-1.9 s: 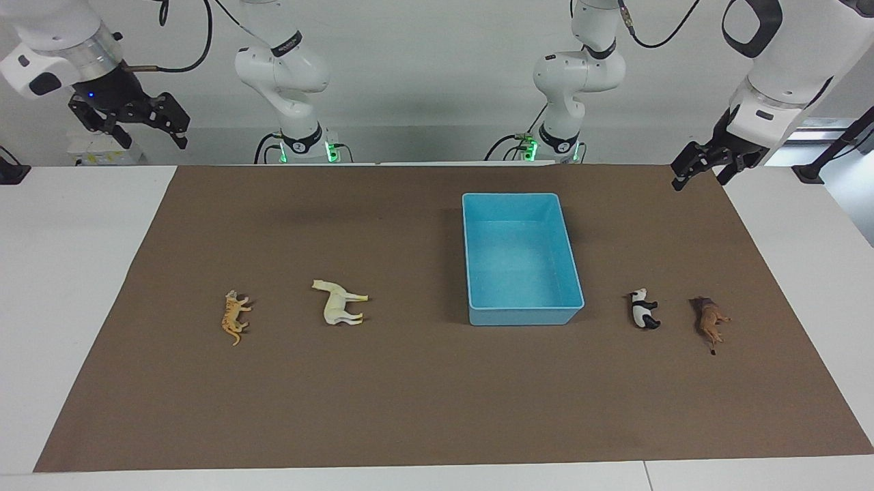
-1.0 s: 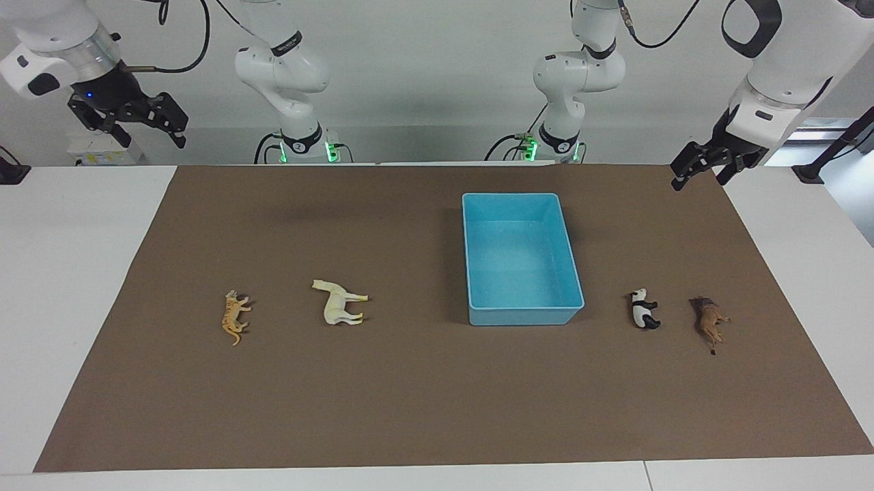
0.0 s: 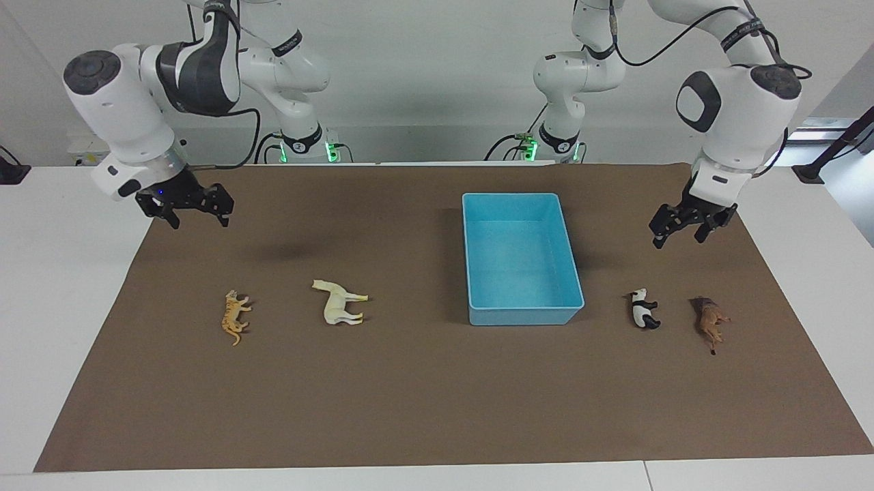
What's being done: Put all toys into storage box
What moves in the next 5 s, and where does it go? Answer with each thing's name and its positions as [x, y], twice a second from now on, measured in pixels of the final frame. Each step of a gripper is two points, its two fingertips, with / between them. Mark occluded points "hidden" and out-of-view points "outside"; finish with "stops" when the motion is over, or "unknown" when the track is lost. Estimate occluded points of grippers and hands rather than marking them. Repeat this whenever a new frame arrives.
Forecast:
orange toy tiger: [235, 315] [235, 315] [235, 315] [233, 318] [230, 323] [244, 297] [412, 252] [484, 256] [543, 266] [536, 265] [534, 265]
black and white toy panda: [643, 310] [643, 310] [643, 310] [643, 310] [643, 310] [643, 310] [643, 310] [648, 309] [652, 308] [623, 281] [535, 278]
robot's left gripper: [663, 277]/[700, 267] [668, 306]/[697, 286] [664, 308]/[691, 288] [640, 302]/[676, 290] [622, 294]/[659, 285] [618, 298]/[655, 291] [626, 305]/[663, 299] [632, 307]/[652, 303] [640, 304]/[660, 299] [620, 275]/[642, 269] [527, 251]/[554, 243]
robot's right gripper: [189, 263]/[232, 261] [206, 303]/[248, 300] [215, 319]/[255, 315] [219, 323]/[254, 320] [225, 324]/[247, 324] [229, 305]/[253, 305] [404, 251]/[428, 253] [510, 241]/[532, 242] [519, 229]/[553, 234] [430, 248]/[467, 260] [336, 286]/[374, 295]

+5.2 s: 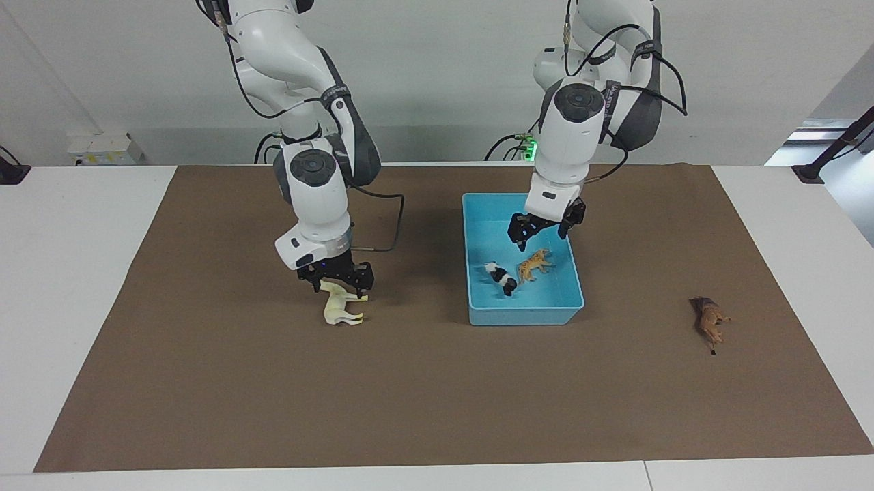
cream toy horse: [339, 303] [339, 303] [339, 303] [337, 305] [344, 300] [365, 279] [531, 254] [539, 267] [513, 286] stops
brown toy lion: [709, 321] [709, 321] [709, 321] [709, 321] [709, 321] [709, 321] [717, 322] [730, 317] [614, 288] [543, 263] [497, 253]
robot's left gripper: [524, 249]/[559, 238] [633, 264]/[672, 254] [705, 288]/[743, 280] [710, 307]/[746, 299] [694, 309]/[728, 301] [696, 308]/[719, 303] [711, 308]/[726, 304] [694, 293]/[709, 288] [604, 271]/[619, 264] [527, 247]/[549, 238] [565, 250]/[601, 236]
robot's right gripper: [321, 290]/[360, 296] [309, 302]/[349, 304] [305, 306]/[344, 304] [317, 316]/[348, 313] [330, 307]/[347, 307] [446, 258]/[463, 258] [527, 260]/[542, 261] [521, 249]/[550, 257] [469, 255]/[500, 268] [319, 258]/[362, 264] [172, 246]/[225, 239]

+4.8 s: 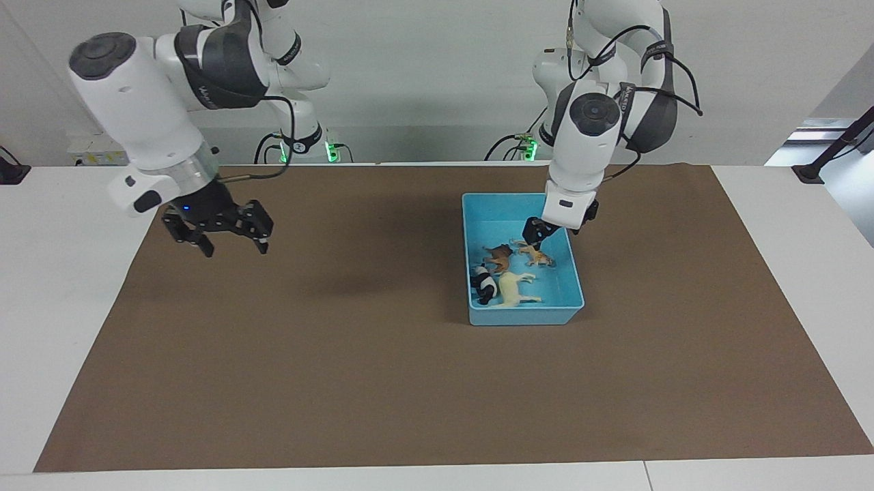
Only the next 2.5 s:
robot's left gripper: [538, 248]/[573, 233] [646, 230]/[685, 219] [663, 202]/[703, 192] [661, 200]/[701, 191] stops
robot's right gripper: [213, 253]/[262, 250] [144, 222]/[199, 216] [145, 173]/[198, 168] [146, 168]/[197, 164] [131, 169]/[184, 167] [133, 168]/[187, 166]

